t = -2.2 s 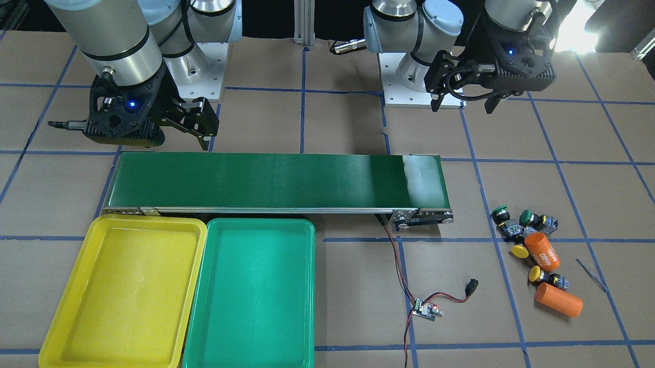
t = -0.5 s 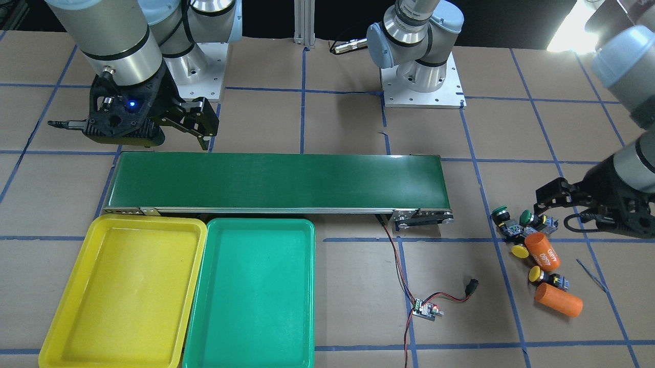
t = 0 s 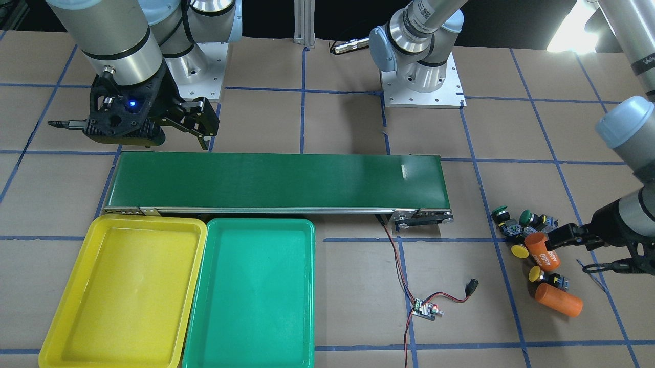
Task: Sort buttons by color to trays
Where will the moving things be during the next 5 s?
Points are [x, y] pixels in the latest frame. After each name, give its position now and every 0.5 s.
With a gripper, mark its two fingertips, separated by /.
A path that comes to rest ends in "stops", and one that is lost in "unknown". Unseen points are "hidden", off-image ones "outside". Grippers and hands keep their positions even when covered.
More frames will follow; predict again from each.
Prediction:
orange cylinder with white lettering: [541, 250] [541, 250] [543, 251] [547, 252] [552, 248] [527, 229] [485, 204] [442, 179] [421, 171] [410, 172] [401, 174]
robot's left gripper: [585, 246]/[548, 246] [570, 247]/[541, 256] [557, 245]/[530, 255] [549, 248]/[532, 255] [559, 247]/[544, 254] [530, 216]/[517, 227] [477, 183]/[465, 198] [441, 165]/[432, 182] [422, 165]/[414, 182] [428, 165]/[412, 193] [473, 174]/[444, 196]

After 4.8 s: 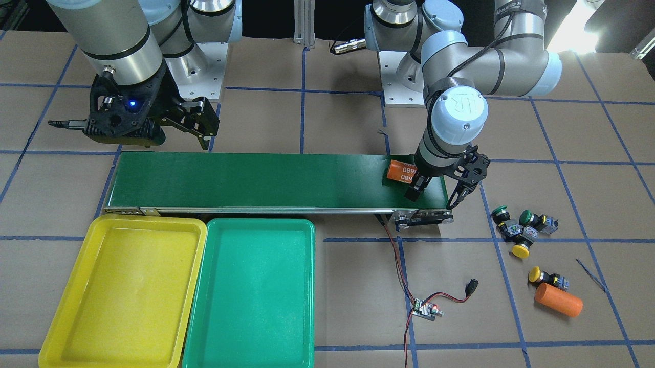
orange cylinder with white lettering: [404, 173] [397, 176] [389, 179] [381, 180] [373, 180] [367, 179] [360, 179] [353, 179] [347, 179] [340, 179] [335, 179]
yellow push button: [524, 243] [524, 243] [524, 243] [524, 243] [524, 243] [524, 243] [524, 240] [525, 236] [483, 215] [432, 192] [417, 186]
robot's left gripper: [440, 166]/[419, 193] [519, 187]/[486, 202] [559, 217]/[522, 222] [554, 243]/[517, 235] [548, 253]/[512, 242] [540, 253]/[507, 243] [533, 251]/[519, 248] [530, 244]/[516, 241] [488, 219]/[474, 218] [432, 190]/[419, 191] [420, 185]/[406, 186]

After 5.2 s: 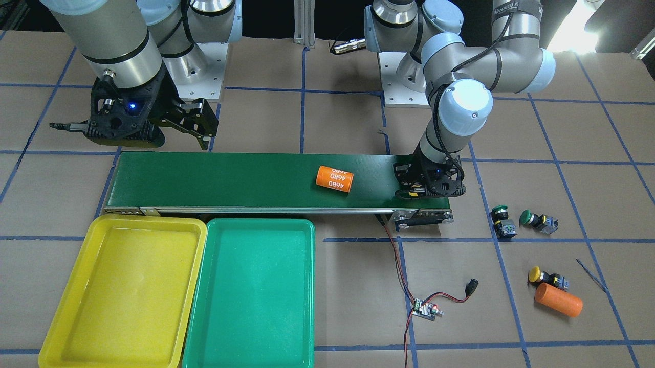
orange cylinder with white lettering: [334, 179] [326, 179] [319, 179] [312, 178] [306, 177] [299, 177] [293, 177] [286, 177] [279, 177] [272, 177] [265, 177]
yellow push button: [411, 184] [404, 183] [397, 182] [391, 182] [385, 182] [378, 182] [372, 182] [365, 182] [359, 182] [352, 182] [345, 182]
green push button: [503, 222] [503, 222] [503, 222] [503, 222] [507, 218] [512, 215] [503, 210] [463, 200] [423, 189] [402, 185] [395, 184]
robot's left gripper: [423, 185]/[404, 186] [460, 189]/[422, 191] [502, 195]/[467, 200] [520, 213]/[488, 215] [517, 222]/[487, 223] [512, 226]/[497, 226] [512, 208]/[497, 209] [448, 197]/[431, 199] [415, 190]/[398, 191] [412, 185]/[395, 186] [433, 184]/[397, 187]

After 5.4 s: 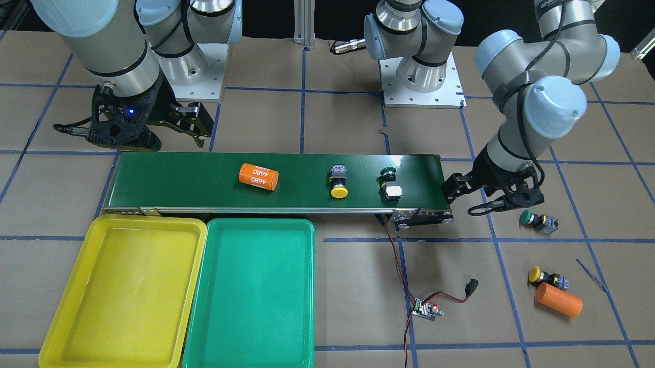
orange cylinder with white lettering: [258, 177] [251, 176] [244, 176] [236, 176] [229, 176] [222, 176] [215, 176] [207, 176] [200, 176] [193, 176] [187, 176]
yellow push button: [339, 182] [332, 182] [325, 181] [317, 181] [310, 181] [303, 181] [296, 181] [289, 181] [282, 181] [275, 181] [268, 181]
green push button: [390, 184] [383, 184] [377, 184] [369, 184] [363, 184] [356, 184] [349, 184] [341, 184] [334, 184] [327, 184] [321, 184]
robot's left gripper: [483, 193]/[447, 200] [537, 203]/[503, 206] [566, 237]/[530, 236] [563, 261]/[528, 256] [561, 272]/[525, 264] [565, 271]/[529, 264] [570, 236]/[536, 231] [564, 221]/[531, 217] [558, 221]/[526, 216] stops
robot's right gripper: [201, 143]/[152, 138] [201, 143]/[153, 138] [201, 143]/[153, 138] [201, 143]/[153, 138] [200, 144]/[152, 138] [201, 145]/[154, 139] [201, 144]/[154, 139] [202, 144]/[154, 139] [202, 143]/[155, 138] [205, 140]/[159, 136] [213, 125]/[170, 121]

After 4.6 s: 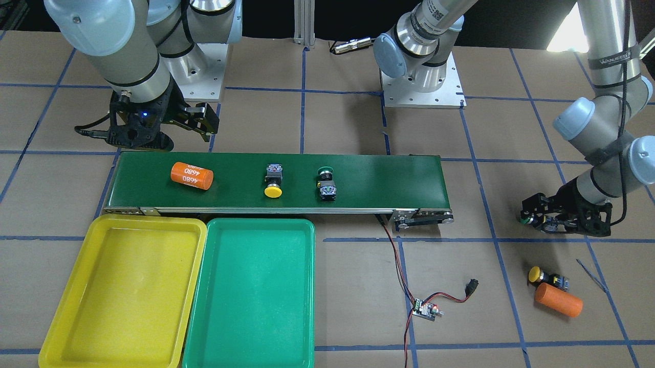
orange cylinder with white lettering: [191, 176] [185, 175] [178, 175] [172, 175] [165, 175] [158, 175] [151, 175] [144, 175] [137, 175] [132, 175] [127, 175]
yellow push button: [273, 181] [267, 181] [260, 181] [254, 181] [247, 181] [241, 181] [234, 181] [226, 183] [217, 184] [197, 212] [174, 245]
green push button: [325, 184] [319, 184] [313, 184] [307, 184] [300, 184] [294, 183] [288, 183] [280, 183] [273, 183] [267, 183] [261, 183]
green push button: [538, 221] [538, 221] [538, 221] [538, 221] [513, 216] [478, 208] [446, 200] [418, 188] [391, 177] [382, 175] [377, 174]
robot's left gripper: [554, 221]/[522, 216] [554, 220]/[522, 215] [553, 220]/[521, 215] [551, 221]/[521, 217] [550, 220]/[523, 216] [507, 209]/[478, 209] [433, 189]/[403, 192] [408, 177]/[379, 182] [439, 176]/[403, 184] [498, 212]/[461, 217] [564, 268]/[524, 264]
robot's right gripper: [207, 137]/[162, 133] [214, 126]/[172, 123] [211, 133]/[169, 130] [210, 152]/[167, 150] [213, 163]/[170, 161] [239, 163]/[199, 165] [246, 171]/[208, 174] [242, 177]/[206, 179] [230, 182]/[212, 183] [198, 208]/[179, 208] [153, 263]/[132, 266]

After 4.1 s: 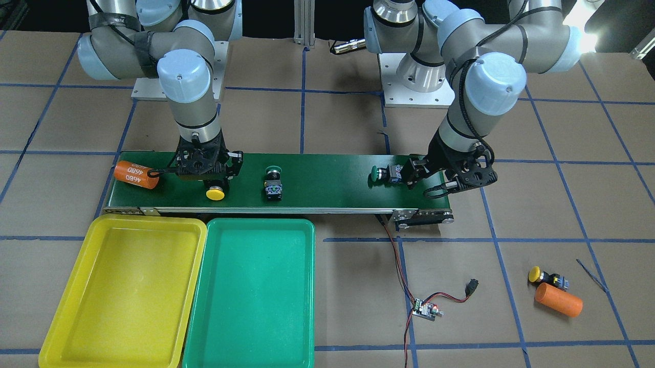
orange cylinder with white lettering: [136, 175] [131, 175] [127, 175] [122, 175] [102, 175] [85, 175] [85, 172] stops
yellow push button: [216, 184] [193, 217] [171, 251] [148, 284] stops
green push button: [272, 183] [266, 183] [260, 183] [254, 183] [247, 183] [241, 183] [235, 183] [229, 183] [222, 183] [215, 183] [210, 191]
green push button: [387, 175] [381, 174] [376, 174] [370, 174] [365, 174] [359, 174] [353, 174] [347, 174] [340, 174] [334, 174] [327, 174]
yellow push button: [549, 278] [549, 278] [549, 278] [549, 278] [549, 278] [549, 278] [549, 278] [547, 276] [542, 263] [535, 250] [460, 204]
robot's left gripper: [446, 178]/[410, 186] [511, 221]/[473, 225] [568, 273]/[528, 268] [560, 278]/[523, 268] [567, 287]/[529, 275] [572, 286]/[534, 274] [573, 285]/[536, 273] [569, 287]/[534, 274] [563, 285]/[534, 275] [548, 257]/[520, 251] [474, 204]/[446, 203]
robot's right gripper: [227, 183]/[209, 184] [191, 217]/[171, 218] [151, 267]/[131, 270] [156, 270]/[118, 279] [164, 250]/[119, 260] [200, 203]/[157, 211] [225, 181]/[185, 186] [232, 178]/[193, 183] [234, 177]/[196, 183] [230, 179]/[201, 184] [221, 185]/[205, 188]

